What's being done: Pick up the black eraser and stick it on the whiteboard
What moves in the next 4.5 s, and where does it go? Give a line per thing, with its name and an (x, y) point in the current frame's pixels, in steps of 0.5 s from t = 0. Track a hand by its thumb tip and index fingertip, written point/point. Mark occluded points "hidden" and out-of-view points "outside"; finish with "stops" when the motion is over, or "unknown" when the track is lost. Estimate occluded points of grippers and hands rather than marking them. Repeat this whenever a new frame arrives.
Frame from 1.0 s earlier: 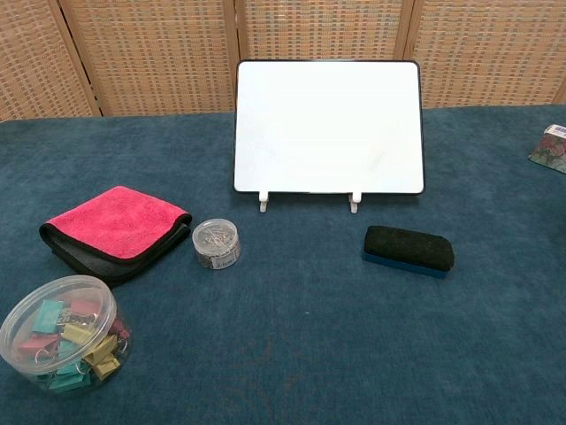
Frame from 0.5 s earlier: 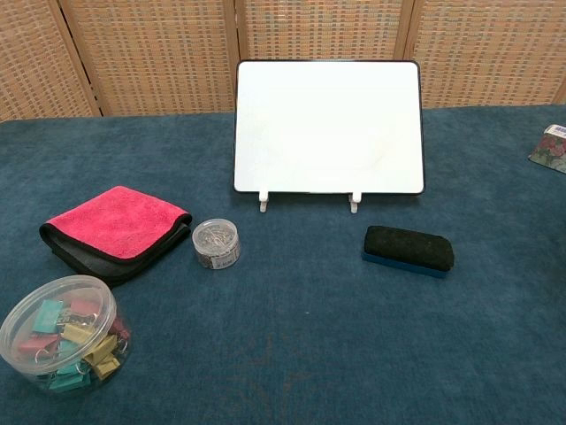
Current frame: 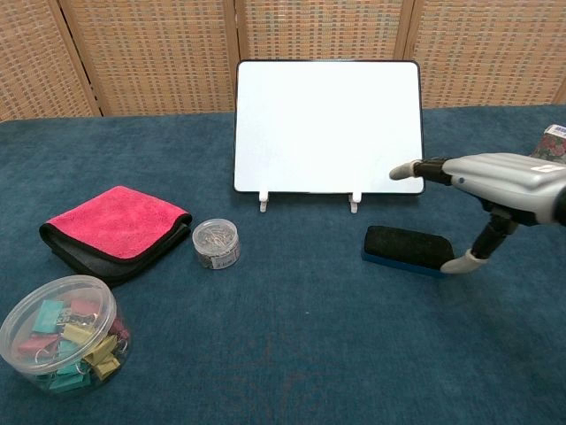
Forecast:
black eraser with blue base: (408, 251) (408, 251) (411, 254) (409, 245) (394, 187) (368, 112) (341, 130) (339, 141) (346, 143) (345, 143)
silver five-fingered robot hand: (443, 268)/(392, 175) (418, 269)/(377, 200) (404, 270)/(377, 220) (391, 257)/(376, 217) (376, 202)/(361, 161) (354, 129)/(339, 93) (328, 146)/(313, 113) (327, 158)/(313, 126) (345, 157)/(327, 108) (373, 143)/(343, 52)

